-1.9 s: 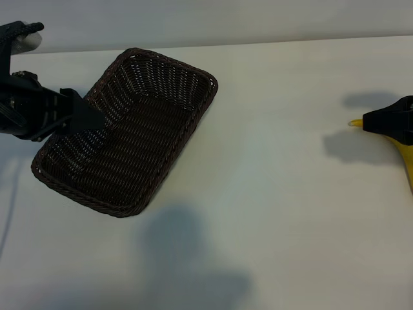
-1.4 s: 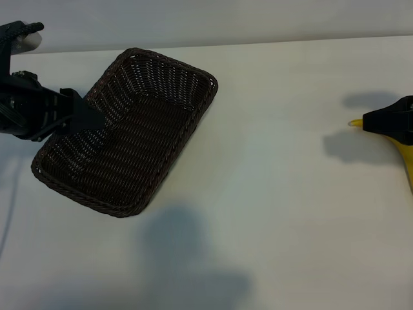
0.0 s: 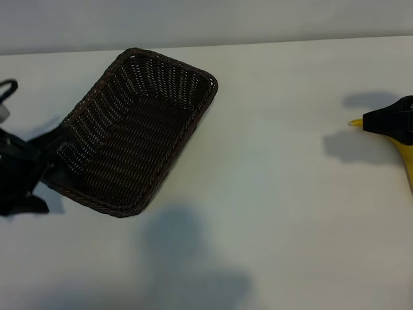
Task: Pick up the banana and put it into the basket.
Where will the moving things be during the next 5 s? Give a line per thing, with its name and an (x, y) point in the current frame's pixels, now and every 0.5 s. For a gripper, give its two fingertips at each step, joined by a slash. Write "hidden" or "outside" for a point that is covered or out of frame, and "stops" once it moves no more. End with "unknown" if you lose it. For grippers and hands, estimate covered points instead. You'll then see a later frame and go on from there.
dark brown wicker basket: (126, 132) (133, 127) (133, 127) (133, 127) (138, 129) (155, 130) (189, 132) (219, 134) (224, 139) stops
robot's left gripper: (44, 208)/(72, 187) (60, 211)/(81, 186) (78, 204)/(96, 177) (79, 200)/(95, 176) (88, 197)/(93, 190) (92, 171)/(98, 165) (106, 148)/(114, 146) (147, 136)/(154, 135) (154, 144)/(161, 143) (146, 142)/(169, 141) (107, 112)/(136, 113)

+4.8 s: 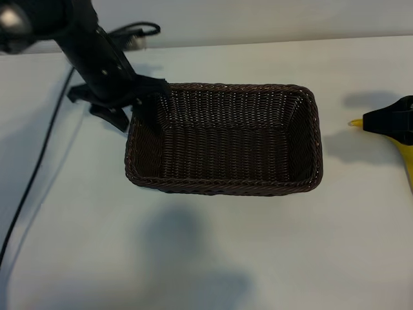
robot's left gripper: (131, 129)/(158, 128) (49, 93)/(82, 96) outside/(8, 89) outside outside outside outside outside stops
robot's right gripper: (340, 140)/(362, 135) (340, 140)/(362, 135) (340, 140)/(362, 135) (340, 140)/(362, 135) (340, 141)/(362, 136) (340, 141)/(362, 136) (340, 140)/(362, 137) (337, 102)/(359, 101) (379, 118)/(408, 115) (388, 139)/outside (379, 160)/(406, 157)

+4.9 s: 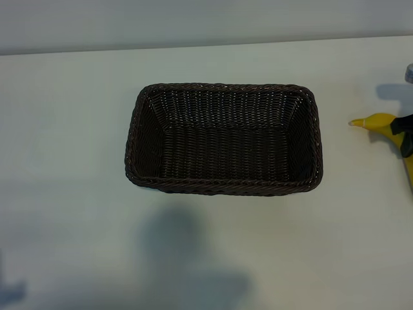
yellow banana: (400, 141) (404, 115) (407, 90) (394, 78) (314, 119) (256, 121) (227, 123) (225, 138) (228, 148) stops
robot's right gripper: (379, 158)/(407, 155) (380, 164)/(402, 161) (393, 142)/outside (385, 115)/(409, 112) (285, 153)/(304, 141) (214, 142)/(224, 120) (205, 164)/(214, 144) (199, 167)/(212, 138) (189, 142)/(207, 110) (223, 102)/(248, 79) (331, 68)/(362, 60)

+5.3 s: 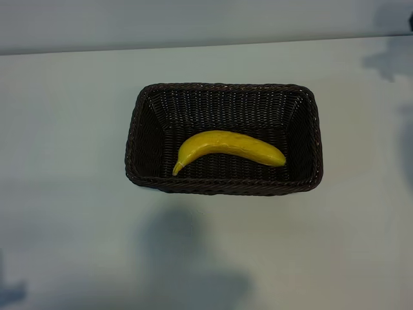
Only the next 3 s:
robot's right gripper: (391, 60)/outside outside outside outside outside outside outside

